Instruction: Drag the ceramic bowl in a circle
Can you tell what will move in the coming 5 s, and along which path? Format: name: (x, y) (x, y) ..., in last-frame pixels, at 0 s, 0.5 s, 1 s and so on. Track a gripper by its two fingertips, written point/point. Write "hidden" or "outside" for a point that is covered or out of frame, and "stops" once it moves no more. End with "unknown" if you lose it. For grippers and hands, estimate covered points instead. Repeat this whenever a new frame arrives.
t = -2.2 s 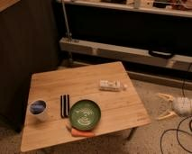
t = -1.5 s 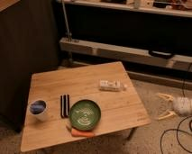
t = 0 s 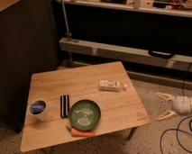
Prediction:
robot's right gripper: (154, 117)/(152, 94) (146, 122)/(135, 97) (137, 124)/(123, 107) (133, 123)/(120, 109) (123, 115)/(107, 108) (110, 110)/(93, 108) (105, 111)/(89, 109) (101, 112)/(89, 111) (101, 113)/(89, 112) (101, 114)/(89, 113) (98, 115)/(91, 114)

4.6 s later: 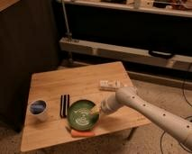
green ceramic bowl: (83, 115) (81, 115) (80, 115) (81, 112) (82, 109) (95, 103) (110, 107) (108, 114) (100, 115) (99, 107) (97, 98)
robot's right gripper: (101, 115)/(89, 113) (98, 115)/(90, 114) (98, 114)/(91, 113) (96, 113)/(91, 113) (98, 105)/(96, 105) (111, 102)/(109, 102) (129, 106)/(127, 106) (124, 114)/(122, 114) (104, 111)/(102, 111) (100, 105)/(98, 105) (106, 96)/(104, 95)

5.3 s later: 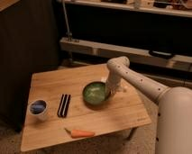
green ceramic bowl: (96, 93) (92, 100) (89, 106) (86, 112) (85, 105) (88, 99) (102, 99) (105, 107) (94, 122) (79, 114) (78, 104)
black and white striped case: (64, 106) (64, 106) (64, 106) (64, 106) (62, 105) (60, 104) stops
robot's right gripper: (112, 97)/(111, 96) (121, 103)/(119, 103) (113, 112)/(111, 112) (97, 105)/(95, 105) (91, 100)/(89, 100) (104, 99)/(102, 99) (118, 99)/(116, 99) (118, 110)/(116, 110) (106, 114)/(104, 114) (91, 105)/(89, 106) (93, 99)/(91, 99)

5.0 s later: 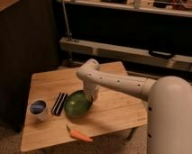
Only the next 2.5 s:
green ceramic bowl: (78, 104) (95, 102) (111, 99) (106, 119) (94, 119) (79, 112)
robot's right gripper: (93, 99)/(91, 99) (113, 97)/(111, 97) (126, 101)/(124, 101) (121, 115)/(119, 115) (104, 113)/(102, 114) (90, 103)/(88, 103)

